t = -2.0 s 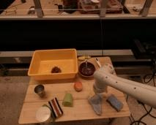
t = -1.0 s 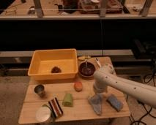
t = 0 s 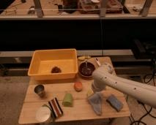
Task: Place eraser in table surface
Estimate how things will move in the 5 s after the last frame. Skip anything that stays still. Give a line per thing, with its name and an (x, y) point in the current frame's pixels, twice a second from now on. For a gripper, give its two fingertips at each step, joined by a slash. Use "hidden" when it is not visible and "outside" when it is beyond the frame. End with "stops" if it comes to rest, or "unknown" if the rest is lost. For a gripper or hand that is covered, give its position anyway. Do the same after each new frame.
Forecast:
robot's right gripper: (102, 89)/(88, 97) (89, 78)/(76, 88) (88, 77)/(75, 88) (81, 79)/(68, 90) (67, 82)/(54, 95) (63, 87)/(49, 100) (62, 93)/(47, 105) (61, 95)/(45, 107) (60, 96)/(45, 107) (59, 98)/(50, 105) (61, 99)/(51, 105)

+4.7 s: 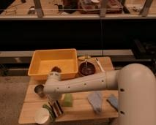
striped eraser: (56, 108) (56, 108) (56, 108) (56, 108) (57, 108) (58, 107) (59, 106) (63, 94) (64, 91) (64, 90) (63, 94)
green cup: (68, 100) (68, 100) (68, 100) (68, 100) (68, 100) (68, 100) (68, 100) (79, 103) (84, 109) hidden hidden
robot's right gripper: (59, 98)/(50, 105) (61, 99)/(52, 105) (61, 99)/(52, 105) (60, 99)/(52, 105) (57, 101)/(56, 102) (57, 101)/(56, 102) (58, 99)/(57, 100) (63, 87)/(62, 87) (63, 84)/(62, 85) (64, 83)/(63, 83) (62, 86)/(61, 86)

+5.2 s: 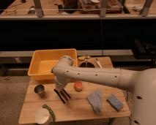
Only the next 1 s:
striped eraser: (62, 95) (62, 99) (61, 102)
robot's right gripper: (61, 88)/(60, 89) (62, 92)/(58, 96) (66, 90)/(54, 100)

